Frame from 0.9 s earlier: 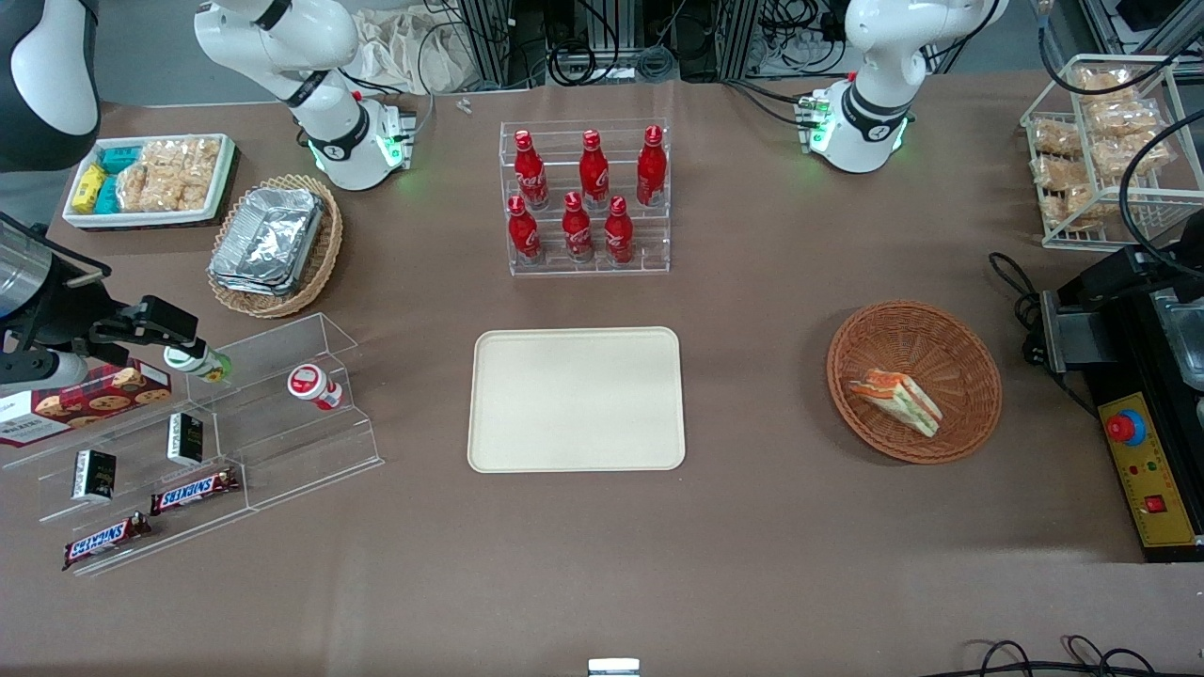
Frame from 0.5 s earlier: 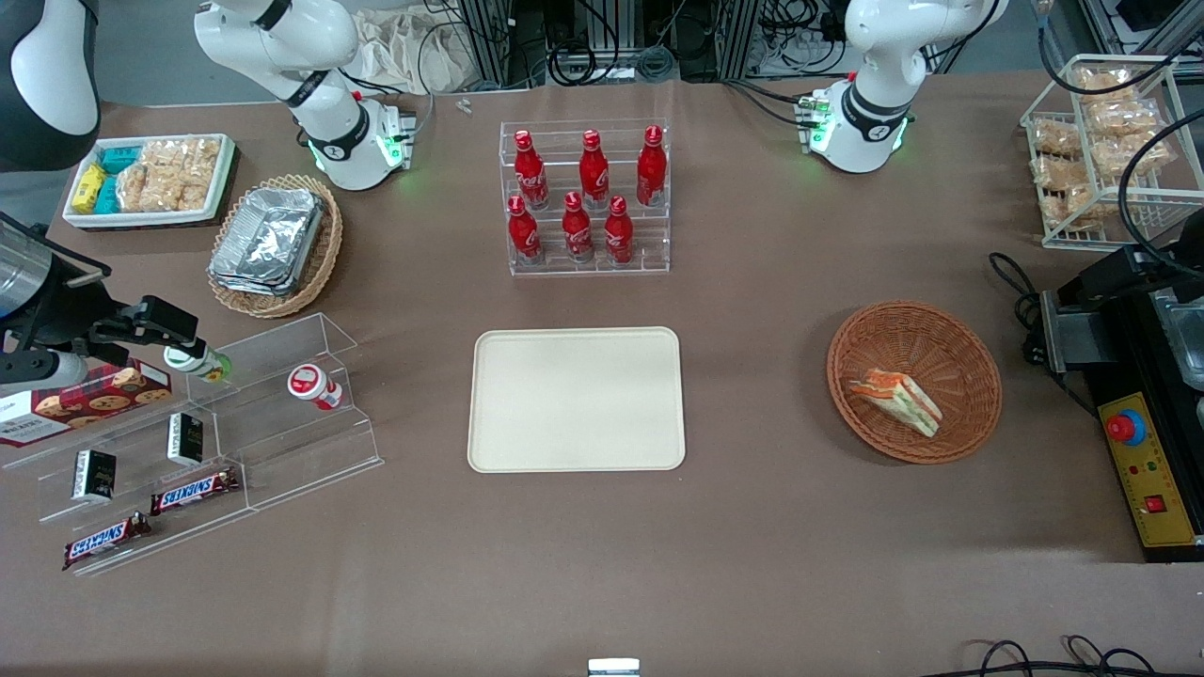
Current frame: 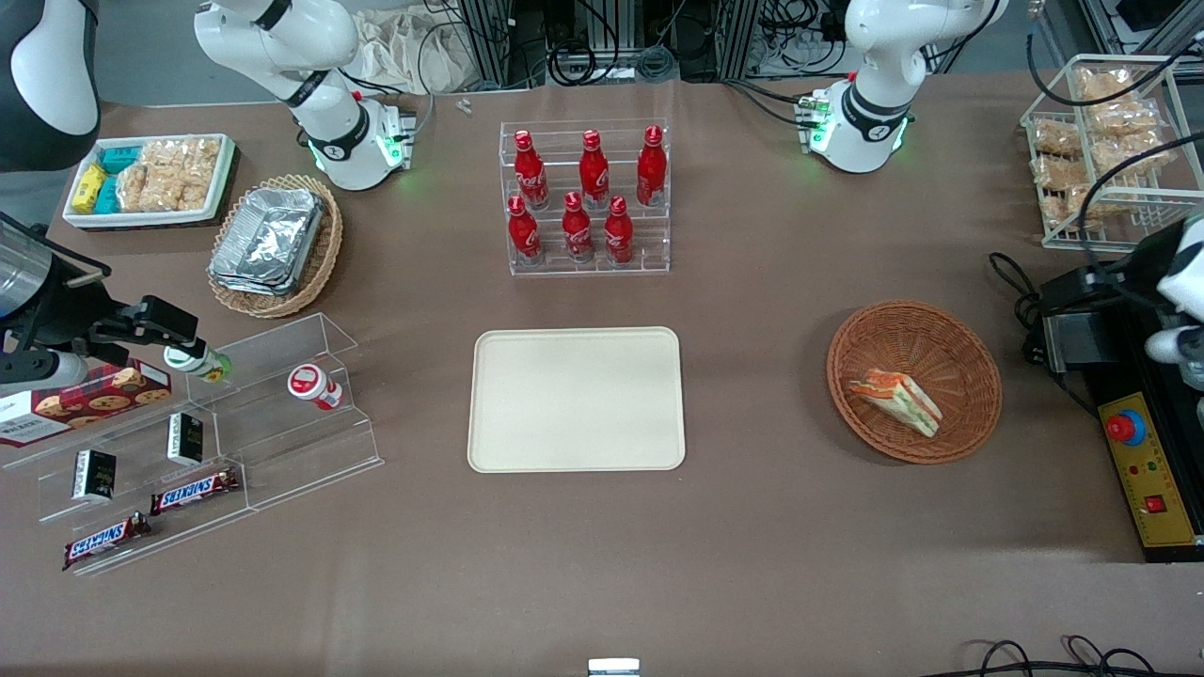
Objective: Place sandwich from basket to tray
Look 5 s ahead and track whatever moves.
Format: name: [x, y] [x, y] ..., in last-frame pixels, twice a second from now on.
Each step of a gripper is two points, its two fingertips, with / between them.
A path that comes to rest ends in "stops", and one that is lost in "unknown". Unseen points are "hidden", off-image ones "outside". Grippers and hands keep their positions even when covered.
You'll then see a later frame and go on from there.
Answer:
triangular wrapped sandwich: [897, 401] [897, 401] [897, 401] [897, 401] [897, 401] [897, 401] [897, 401] [897, 401] [922, 387] [952, 354] [905, 343]
gripper: [1045, 311]/[1123, 306] [967, 350]/[1033, 343] [930, 361]/[987, 345] [915, 384]/[953, 348] [901, 398]/[928, 356] [897, 408]/[922, 367] [890, 410]/[915, 370] [891, 406]/[907, 380] [910, 392]/[915, 384] [960, 353]/[969, 344] [936, 322]/[946, 318]

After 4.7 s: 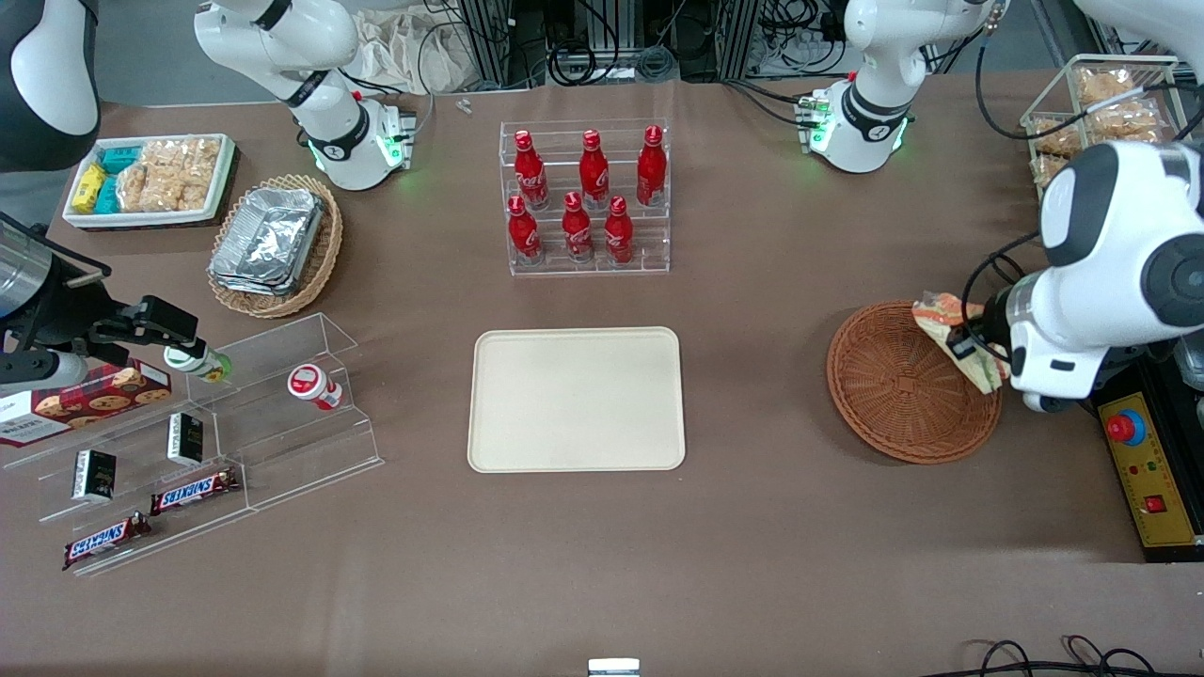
triangular wrapped sandwich: [961, 340] [875, 345] [789, 349] [703, 353] [683, 364] [665, 375] [651, 384] stops
gripper: [962, 333]/[971, 327] [917, 320]/[928, 317] [814, 309]/[825, 308] [701, 323]/[711, 324] [654, 348]/[663, 350] [644, 365]/[656, 365] [633, 370]/[680, 371] [710, 357]/[768, 361] [833, 323]/[901, 333] [916, 299]/[993, 302] [960, 301]/[1038, 299]

